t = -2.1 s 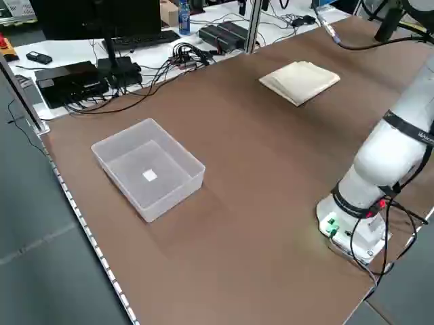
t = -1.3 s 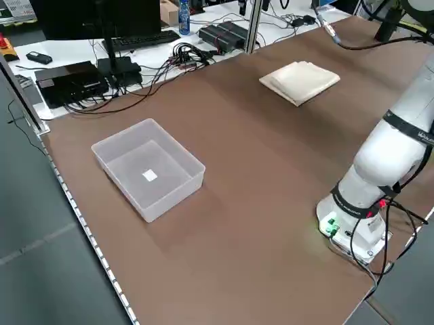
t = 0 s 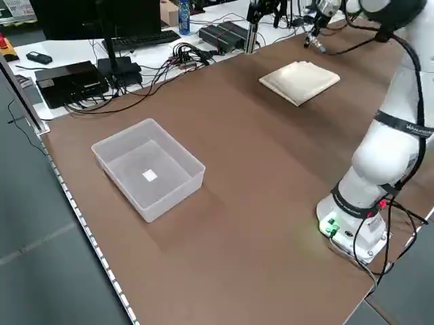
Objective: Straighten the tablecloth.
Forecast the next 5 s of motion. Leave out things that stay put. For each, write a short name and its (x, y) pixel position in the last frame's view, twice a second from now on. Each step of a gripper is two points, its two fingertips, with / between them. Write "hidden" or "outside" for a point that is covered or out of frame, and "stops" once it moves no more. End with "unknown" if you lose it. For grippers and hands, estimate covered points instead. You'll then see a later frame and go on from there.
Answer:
left gripper: (252, 31)/(276, 27) (256, 45)/(281, 41) (261, 59)/(286, 54) (265, 71)/(291, 66) (267, 78)/(293, 73) (268, 82)/(294, 76) (269, 84)/(294, 78) (270, 87)/(295, 80) (271, 89)/(296, 81) (272, 91)/(296, 83) (273, 92)/(295, 84)
right gripper: (305, 47)/(308, 46) (302, 54)/(305, 53) (300, 61)/(303, 60) (298, 66)/(300, 65) stops

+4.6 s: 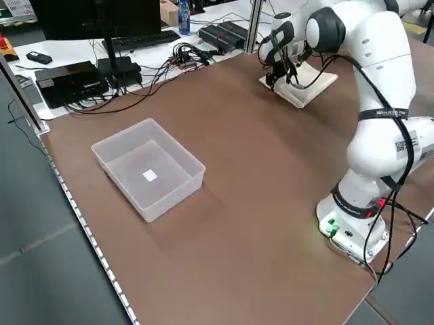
cream tablecloth: (299, 84) (299, 84) (299, 84) (299, 84) (299, 84) (300, 84) (300, 85) (302, 86) (309, 89) (316, 92) (320, 94)
left gripper: (273, 91)/(296, 83) (273, 92)/(294, 84) (273, 93)/(292, 85) (277, 91)/(285, 87) (285, 88)/(288, 86) (295, 84)/(298, 84) (307, 84)/(310, 84) (321, 90)/(324, 89) (332, 97)/(337, 96) (343, 105)/(351, 103) (346, 105)/(360, 103)

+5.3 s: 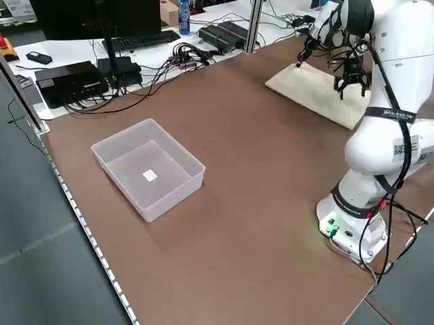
left gripper: (341, 100)/(363, 96) (324, 84)/(346, 81) (307, 69)/(329, 65) (290, 53)/(312, 49) (269, 31)/(291, 27) (258, 26)/(281, 22) (257, 22)/(280, 18) (254, 18)/(277, 14) (250, 15)/(273, 11) (247, 13)/(270, 10) (243, 13)/(266, 9)
right gripper: (297, 66)/(300, 65) (301, 60)/(304, 59) (305, 54)/(308, 52) (313, 48)/(316, 47) (333, 45)/(338, 47) (343, 58)/(349, 61) (344, 68)/(350, 72) (343, 73)/(349, 77) (343, 76)/(349, 81) (341, 80)/(348, 82) (341, 80)/(346, 81)

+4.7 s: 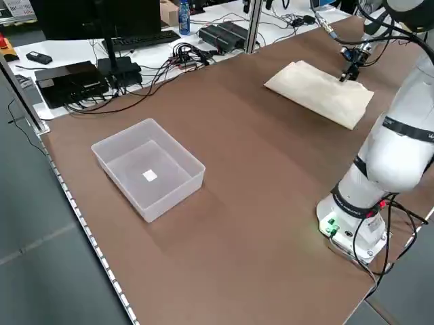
cream tablecloth: (320, 94) (321, 90) (322, 86) (323, 83) (336, 75) (348, 67) (356, 64) (356, 66) stops
left gripper: (245, 13)/(269, 9) (242, 13)/(265, 9) (238, 13)/(261, 9) stops
right gripper: (340, 81)/(347, 83) (341, 79)/(346, 80) (341, 76)/(344, 78) (341, 74)/(343, 75) (354, 64)/(356, 65) (367, 55)/(369, 55) (374, 48)/(377, 49) (375, 46)/(378, 49) (374, 46)/(378, 50) (371, 49)/(374, 53) (368, 54)/(370, 56)

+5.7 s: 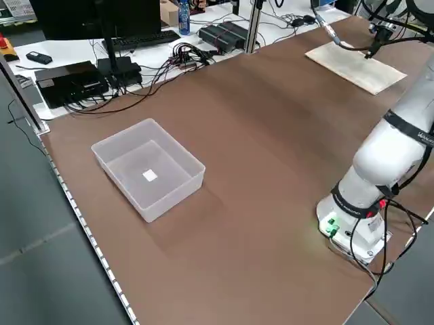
cream tablecloth: (356, 68) (356, 68) (356, 68) (356, 68) (355, 67) (354, 67) (353, 66) (346, 73) (338, 79) (334, 83) (334, 83)
left gripper: (235, 14)/(258, 9) (232, 15)/(255, 10) (229, 16)/(253, 11) stops
right gripper: (366, 57)/(369, 58) (365, 56)/(369, 57) (365, 57)/(368, 57) (364, 59)/(367, 60) (359, 57)/(361, 59) (351, 53)/(353, 55) (342, 50)/(344, 51) (328, 57)/(331, 58) (324, 54)/(328, 58) (323, 51)/(328, 56) outside

